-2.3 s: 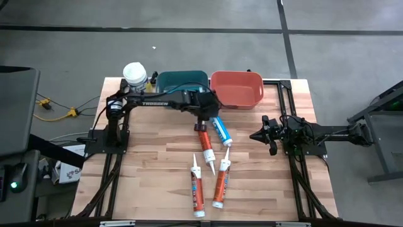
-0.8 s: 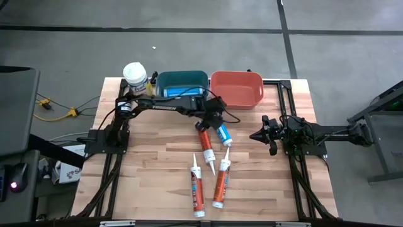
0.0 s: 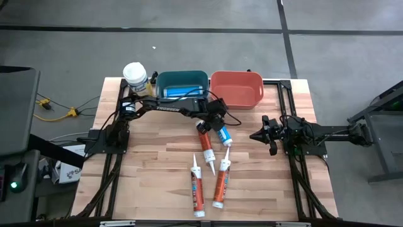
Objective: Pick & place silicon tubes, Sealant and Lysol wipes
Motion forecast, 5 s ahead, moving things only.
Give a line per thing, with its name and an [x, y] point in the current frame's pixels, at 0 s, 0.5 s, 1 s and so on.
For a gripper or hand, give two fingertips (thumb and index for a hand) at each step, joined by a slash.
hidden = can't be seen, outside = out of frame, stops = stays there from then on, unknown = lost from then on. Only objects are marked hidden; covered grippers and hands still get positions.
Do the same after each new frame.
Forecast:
blue and white tube: [221, 130] [222, 130] [223, 130] [219, 132] [215, 133] [212, 134] [212, 135] [212, 135] [213, 134] [216, 131] [219, 126]
orange sealant tube with white nozzle: [207, 146] [207, 146] [207, 146] [205, 146] [200, 148] [196, 150] [195, 151] [195, 151] [195, 151] stops
robot's left gripper: [224, 117]/[216, 125] [224, 119]/[217, 126] [226, 121]/[218, 128] [223, 125]/[215, 132] [216, 130]/[209, 138] [215, 132]/[211, 138] [215, 133]/[211, 139] [216, 133]/[212, 139] [216, 132]/[213, 138] [221, 128]/[218, 135] [225, 126]/[223, 133]

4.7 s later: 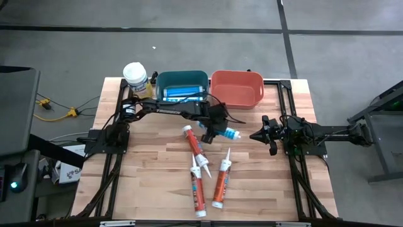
blue and white tube: [219, 129] [219, 123] [217, 115] [208, 102] [197, 92] [187, 87] [183, 85] stops
orange sealant tube with white nozzle: [196, 150] [199, 149] [201, 148] [204, 146] stops
robot's left gripper: [222, 126]/[219, 134] [229, 121]/[227, 129] [223, 109]/[224, 118] [209, 98]/[212, 106] [198, 87]/[202, 94] [184, 81]/[187, 89] [179, 80]/[181, 87] [183, 79]/[184, 86] [181, 80]/[183, 87] [179, 77]/[182, 89] [184, 84]/[186, 91]

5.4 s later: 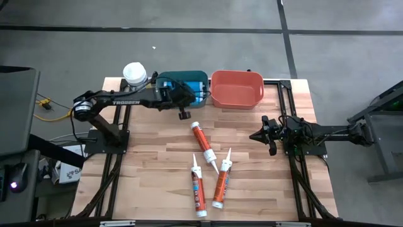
robot's left gripper: [190, 96]/[190, 97] [190, 113]/[190, 113] [183, 126]/[183, 126] [178, 129]/[178, 129] [170, 130]/[170, 130] [167, 133]/[167, 133] [161, 133]/[161, 133] stops

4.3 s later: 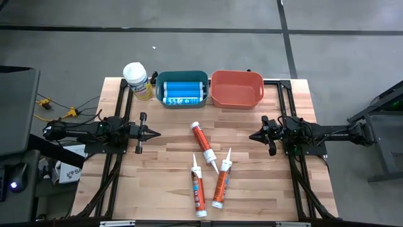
robot's right gripper: [249, 138]/[249, 138] [249, 137]/[249, 137] [249, 137]/[249, 137] [249, 133]/[249, 133] [249, 127]/[250, 123] [242, 126]/[245, 122] [242, 122]/[247, 118] [245, 122]/[250, 119] [238, 125]/[244, 121] [237, 153]/[242, 149] [230, 182]/[237, 176]

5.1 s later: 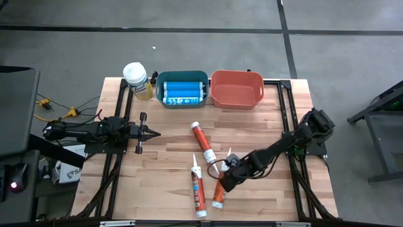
orange sealant tube with white nozzle: [204, 146] [204, 146] [203, 146] [201, 147] [201, 147] [203, 146] [206, 145] [208, 144] [210, 143] [212, 142] [214, 141]
orange sealant tube with white nozzle: [222, 180] [222, 180] [221, 180] [222, 181] [225, 181] [227, 181] [229, 177] [229, 172] [230, 163] [232, 149] [234, 135]
robot's right gripper: [227, 183]/[235, 176] [220, 180]/[232, 176] [215, 184]/[227, 183] [216, 190]/[229, 189] [219, 190]/[231, 188] [223, 187]/[232, 185] [227, 182]/[235, 180] [227, 179]/[235, 176] [222, 173]/[230, 170] [228, 159]/[236, 155] [234, 142]/[241, 136]

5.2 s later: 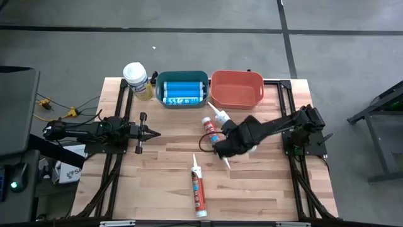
orange sealant tube with white nozzle: [215, 141] [221, 139] [226, 136] [232, 134] [237, 131] [242, 129] stops
orange sealant tube with white nozzle: [234, 129] [233, 113] [234, 102] [234, 92] [235, 83] [235, 84] [236, 84] [236, 87] stops
hand on the right: outside outside outside outside [235, 216]/[266, 212] [237, 217]/[265, 211] [241, 223]/[267, 212] outside outside outside outside
robot's right gripper: [234, 135]/[241, 128] [237, 118]/[240, 110] [242, 90]/[244, 82] [244, 79]/[245, 72] [241, 82]/[241, 75] [241, 85]/[240, 76] [242, 81]/[242, 71] [239, 90]/[242, 80] [234, 118]/[240, 109] [250, 130]/[257, 122] [260, 135]/[268, 128]

